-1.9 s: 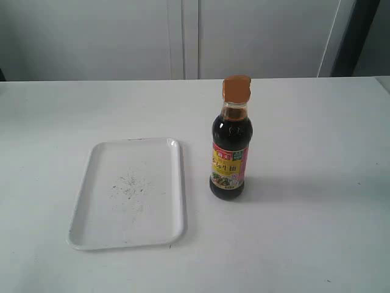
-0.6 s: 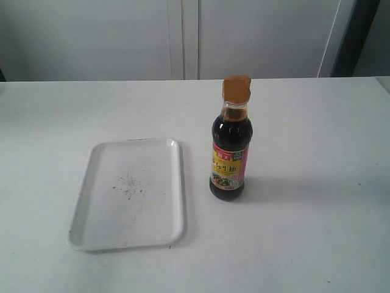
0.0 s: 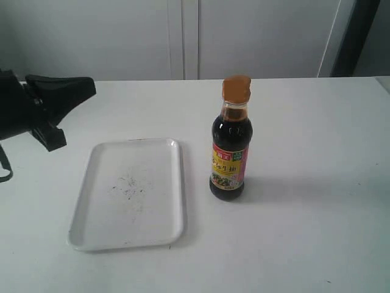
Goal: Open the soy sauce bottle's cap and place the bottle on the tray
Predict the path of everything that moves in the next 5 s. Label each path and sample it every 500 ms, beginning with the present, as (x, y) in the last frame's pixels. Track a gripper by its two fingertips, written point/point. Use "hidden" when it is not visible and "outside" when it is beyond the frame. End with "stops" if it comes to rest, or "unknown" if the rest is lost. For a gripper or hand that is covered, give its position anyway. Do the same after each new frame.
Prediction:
robot's left gripper: (98, 83)/(99, 84) (166, 92)/(174, 102) (202, 95)/(225, 127) (211, 97)/(234, 125) (236, 103)/(259, 131) (249, 115)/(273, 140) (248, 133)/(270, 160) (250, 135)/(266, 157) (250, 137)/(266, 159) stops

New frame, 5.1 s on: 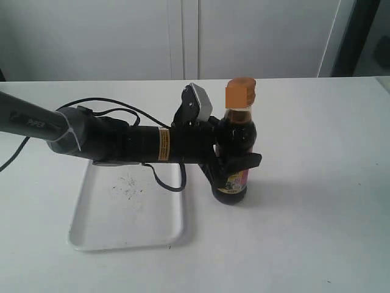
robot's right gripper: outside (321, 57)/(321, 57) (273, 94)/(273, 94) (264, 93)/(264, 93) (263, 84)/(263, 84) (293, 69)/(293, 69) (278, 92)/(278, 92) (257, 87)/(257, 87) (254, 90)/(254, 90) (243, 73)/(243, 73) (232, 55)/(232, 55)

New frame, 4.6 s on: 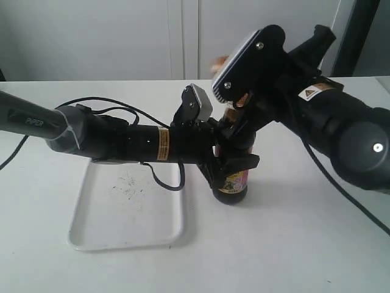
soy sauce bottle with orange flip cap: (235, 143) (235, 143) (235, 142) (235, 142) (235, 142) (230, 124) (226, 106) (187, 106) (127, 119) (108, 126) (107, 127)
robot's left gripper: (247, 142)/(262, 164) (248, 143)/(262, 166) (248, 143)/(262, 166) (247, 143)/(262, 165) (247, 142)/(262, 163) (238, 134)/(255, 157) (242, 102)/(260, 127) (187, 91)/(205, 114) (135, 116)/(154, 137) (122, 119)/(144, 138) (115, 121)/(139, 134)
robot's right gripper: (240, 69)/(240, 69) (236, 41)/(236, 41) (238, 64)/(238, 64) (280, 109)/(280, 109) (354, 81)/(354, 81) (355, 91)/(355, 91) (352, 94)/(352, 94) (349, 93)/(349, 93) stops

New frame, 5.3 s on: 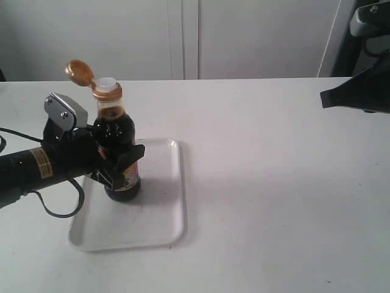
robot's left gripper: (124, 130)/(148, 144) (125, 129)/(149, 143) (122, 120)/(156, 141) (118, 109)/(153, 129) (109, 87)/(148, 108) (95, 61)/(138, 83) (70, 30)/(120, 50) (72, 14)/(75, 15) (10, 51)/(13, 51) outside outside
robot's right gripper: (344, 97)/(344, 97) (344, 97)/(344, 97) (344, 98)/(344, 98) (344, 98)/(344, 98) (344, 99)/(344, 99) (344, 99)/(344, 99) (344, 99)/(344, 99) (343, 98)/(343, 98) (343, 101)/(343, 101) (348, 122)/(349, 122) (388, 142)/(388, 142)

